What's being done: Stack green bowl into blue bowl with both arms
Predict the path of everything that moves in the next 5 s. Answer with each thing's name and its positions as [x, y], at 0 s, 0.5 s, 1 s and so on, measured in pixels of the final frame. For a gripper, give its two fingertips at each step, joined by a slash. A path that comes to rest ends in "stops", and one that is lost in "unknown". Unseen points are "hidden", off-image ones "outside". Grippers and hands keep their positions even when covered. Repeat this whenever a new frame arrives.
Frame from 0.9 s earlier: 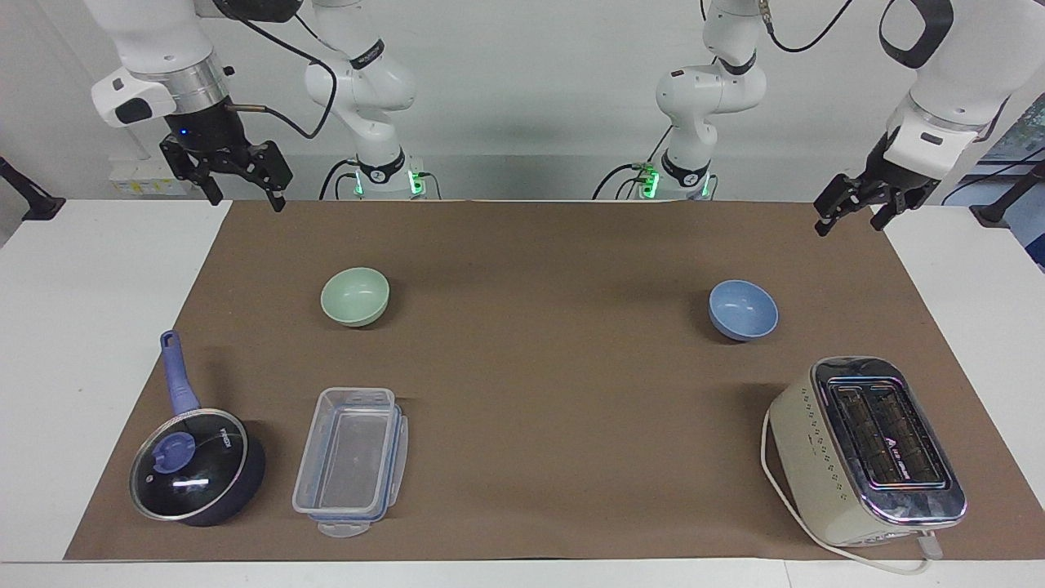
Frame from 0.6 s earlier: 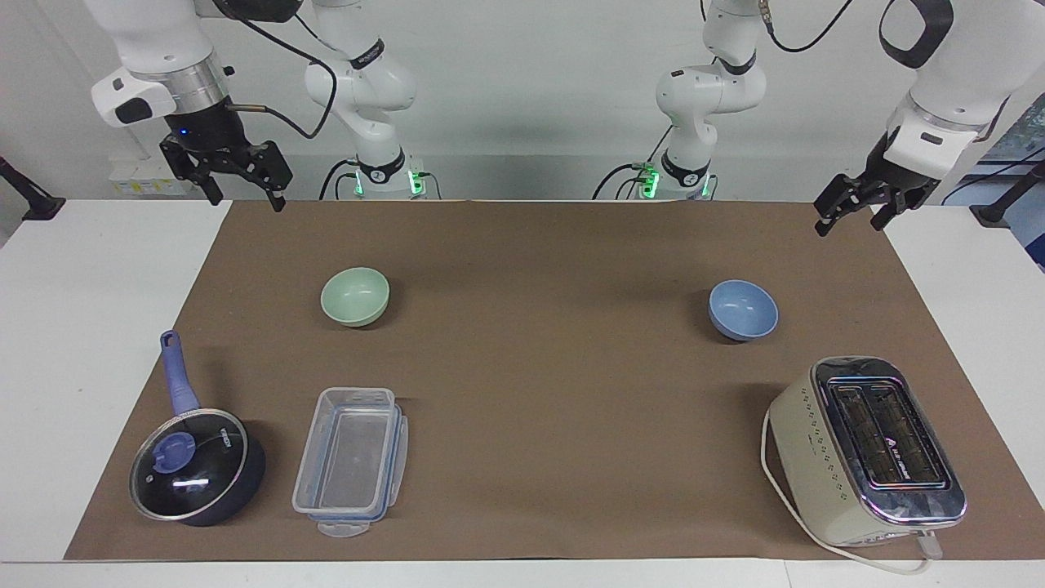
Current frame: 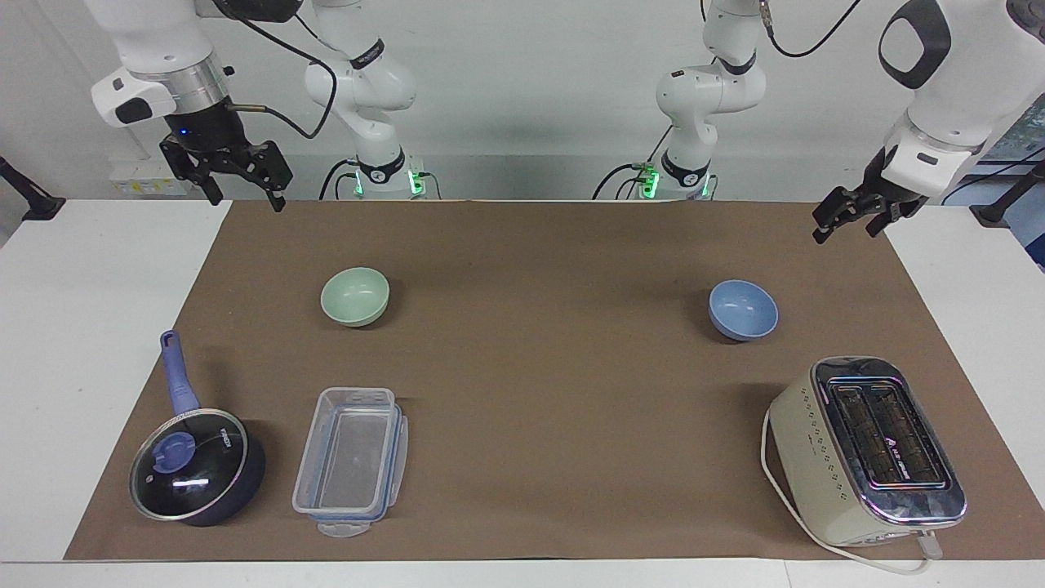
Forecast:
blue bowl: [743, 310] [743, 310] [743, 310] [736, 307] [727, 290] [715, 284] [617, 278] [579, 289] [589, 297] [582, 298] [580, 297]
robot's left gripper: [817, 243]/[867, 236] [784, 263]/[832, 261] [756, 274]/[799, 272] [730, 285]/[764, 284] [749, 281]/[750, 282] [745, 269]/[746, 270] [650, 261]/[652, 261] [609, 273]/[610, 273] [605, 286]/[640, 286] [673, 283]/[719, 286] [762, 253]/[813, 258]
robot's right gripper: [220, 202]/[279, 208] [225, 197]/[283, 204] [224, 197]/[281, 203] [222, 198]/[280, 204] [222, 198]/[280, 205] [222, 198]/[280, 205] [222, 198]/[280, 205] [221, 198]/[278, 205] [222, 199]/[279, 206] [242, 227]/[296, 233] [277, 271]/[323, 277]

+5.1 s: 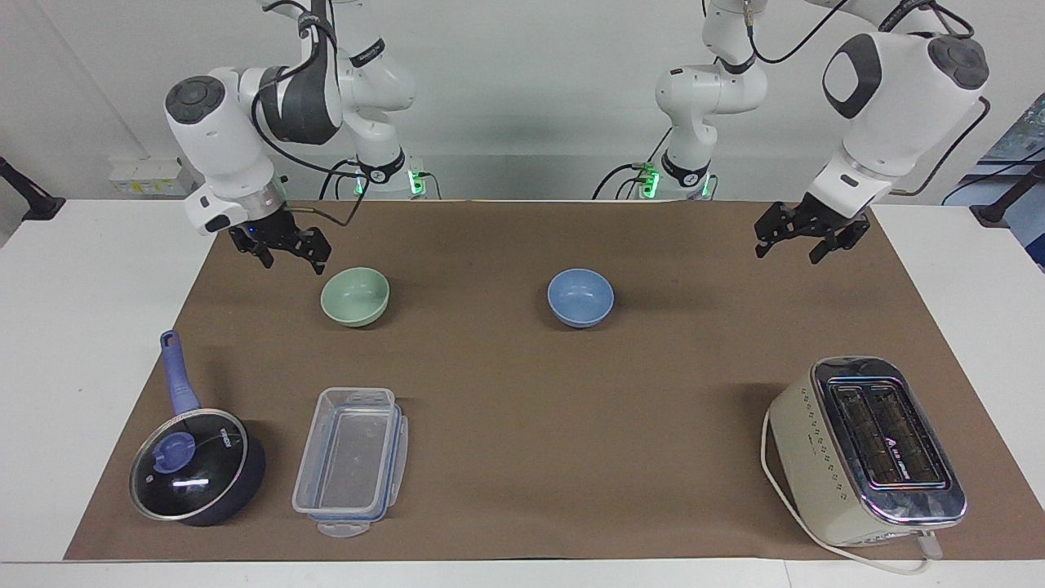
green bowl: [354, 297] [354, 297] [354, 297] [357, 296] [406, 279] [525, 285] [580, 287] stops
robot's left gripper: [767, 248]/[819, 252] [800, 203]/[858, 205] stops
robot's right gripper: [279, 274]/[325, 280] [297, 287]/[339, 290] [311, 294]/[339, 295] [331, 292]/[333, 292] [406, 271]/[408, 270] [508, 281]/[510, 281] [546, 283]/[548, 284] [547, 280]/[549, 280] [543, 282]/[550, 283] [531, 276]/[557, 280] [446, 258]/[491, 267]

